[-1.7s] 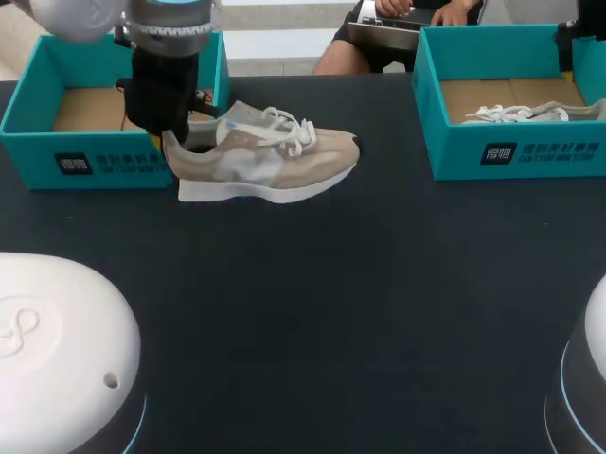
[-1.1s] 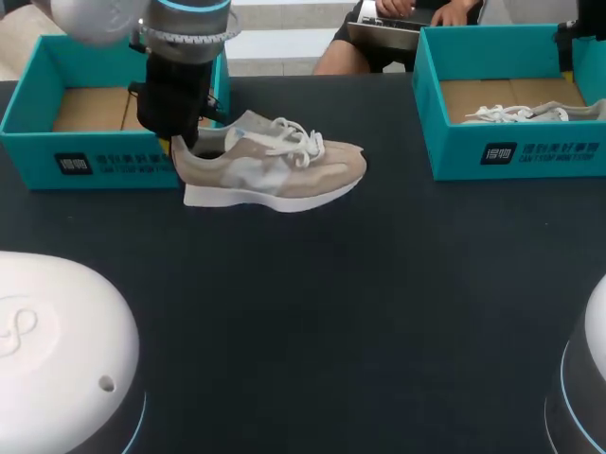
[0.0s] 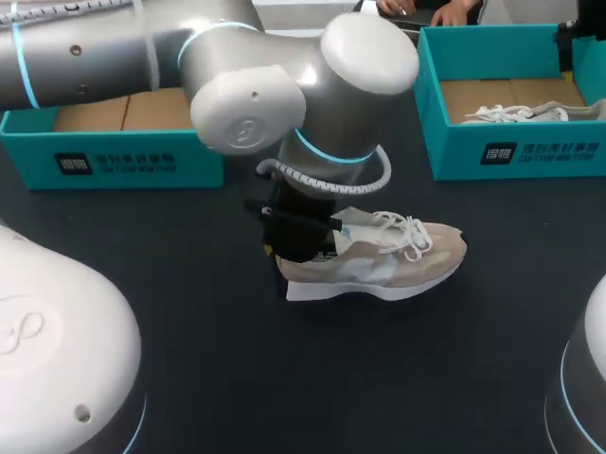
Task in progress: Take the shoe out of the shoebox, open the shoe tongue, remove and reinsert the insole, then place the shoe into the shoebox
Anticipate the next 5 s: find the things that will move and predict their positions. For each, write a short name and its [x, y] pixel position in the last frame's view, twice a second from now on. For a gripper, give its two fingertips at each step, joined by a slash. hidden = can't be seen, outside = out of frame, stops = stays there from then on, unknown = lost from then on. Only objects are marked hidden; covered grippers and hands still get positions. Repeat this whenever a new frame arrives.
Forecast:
beige sneaker: [370, 257] [360, 273] [350, 278] stops
robot's left gripper: [278, 253]/[270, 252] [276, 272]/[269, 271] [263, 280]/[257, 278] [289, 259]/[248, 256] [268, 225]/[217, 242] [252, 226]/[205, 252] [219, 224]/[183, 261] [211, 230]/[190, 272] [221, 257]/[213, 301] [221, 259]/[221, 304] [237, 271]/[240, 316]

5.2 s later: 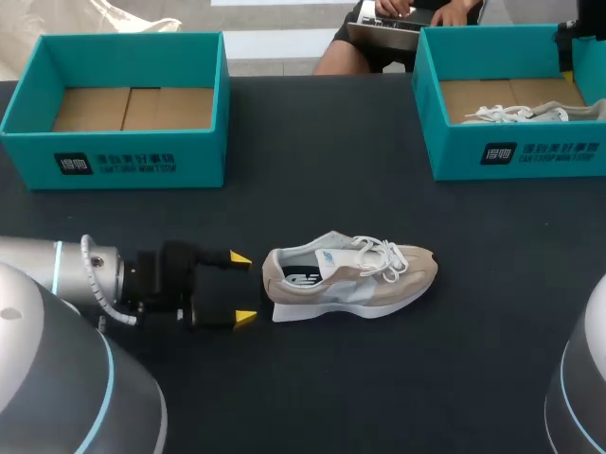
robot's left gripper: [249, 272]/[254, 316] [273, 266]/[280, 310] [293, 270]/[299, 312] stops
robot's right gripper: [573, 85]/outside [573, 85]/outside [573, 85]/outside [573, 85]/outside [573, 85]/outside [512, 97]/[564, 95] [453, 121]/[506, 118] [450, 127]/[503, 125] [378, 180]/[434, 182] [312, 227]/[367, 236] [310, 242]/[364, 250]

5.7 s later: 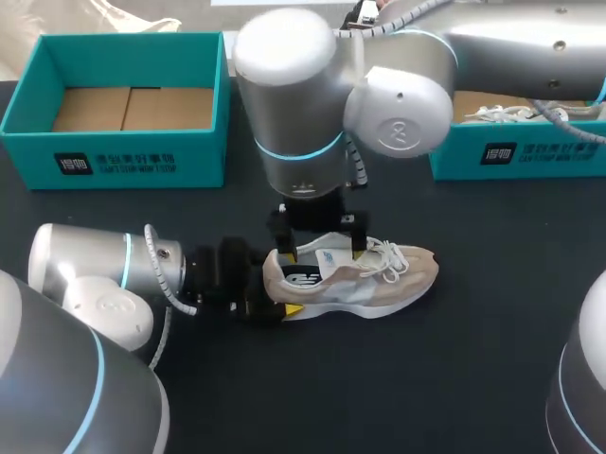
robot's right gripper: [298, 263]/[352, 261] [298, 264]/[350, 257] [310, 273]/[358, 261] [327, 280]/[372, 266] [348, 267]/[392, 250] [362, 255]/[382, 251] [408, 245]/[409, 245] [414, 264]/[440, 264] [410, 264]/[460, 263] [401, 226]/[453, 226] [359, 185]/[411, 188]

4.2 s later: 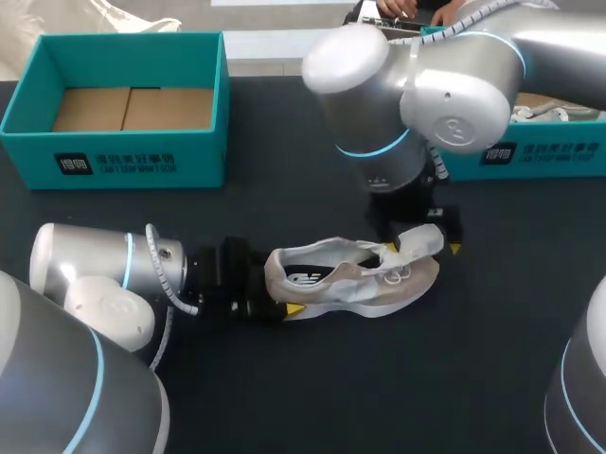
black insole: [347, 277] [347, 277] [347, 277] [347, 277] [347, 277] [347, 277] [347, 277] [347, 277] [345, 275] [342, 270] [332, 263]
robot's right gripper: [401, 254]/[451, 254] [391, 203]/[445, 204] [344, 182]/[380, 180] [319, 183]/[320, 183] [311, 194]/[311, 194] [328, 250]/[328, 250] [327, 273]/[327, 273] [327, 278]/[330, 265] [321, 286]/[323, 276] [326, 284]/[326, 283] [339, 251]/[339, 251]

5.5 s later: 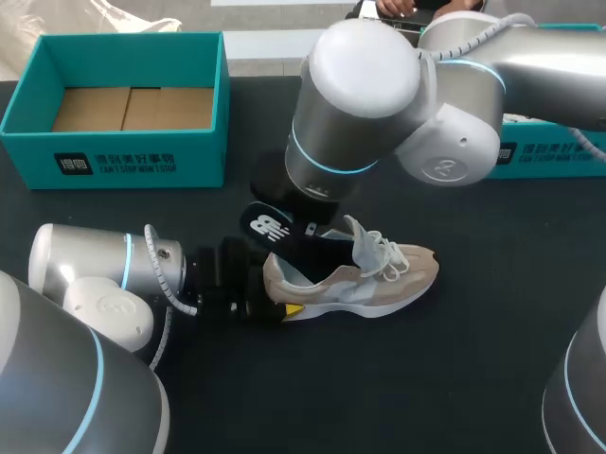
black insole: [311, 250] [308, 251] [307, 252] [307, 252] [307, 252] [307, 252] [294, 244] [288, 190] [294, 183] [299, 139] [320, 137]
robot's right gripper: [299, 237]/[299, 236] [290, 243]/[303, 220] [295, 254]/[306, 229] [288, 243]/[292, 221] [295, 246]/[292, 235] [287, 256]/[282, 249] [272, 245]/[272, 244] [261, 181]/[261, 181] [270, 173]/[270, 172] [279, 116]/[279, 115] [302, 110]/[302, 109]

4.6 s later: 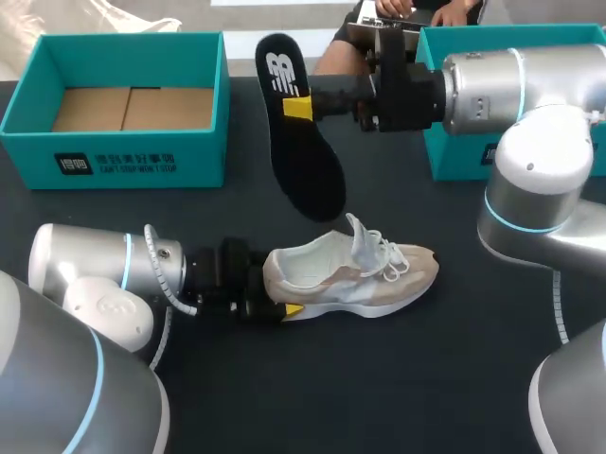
black insole: [300, 131] [325, 138] [333, 141] [335, 166] [341, 188] [345, 202] [353, 204] stops
robot's left gripper: [295, 273]/[301, 311] [295, 273]/[301, 311] [295, 273]/[301, 311] [295, 273]/[301, 311] [295, 273]/[301, 311] [295, 273]/[301, 311] [295, 273]/[301, 311] [286, 270]/[294, 310] [276, 259]/[282, 300] [274, 247]/[283, 287] [274, 234]/[284, 277]
robot's right gripper: [284, 111]/[284, 110] [307, 115]/[307, 114] [314, 115]/[314, 115] [319, 135]/[319, 134] [325, 156]/[325, 156] [325, 168]/[325, 167] [332, 170]/[332, 170] stops

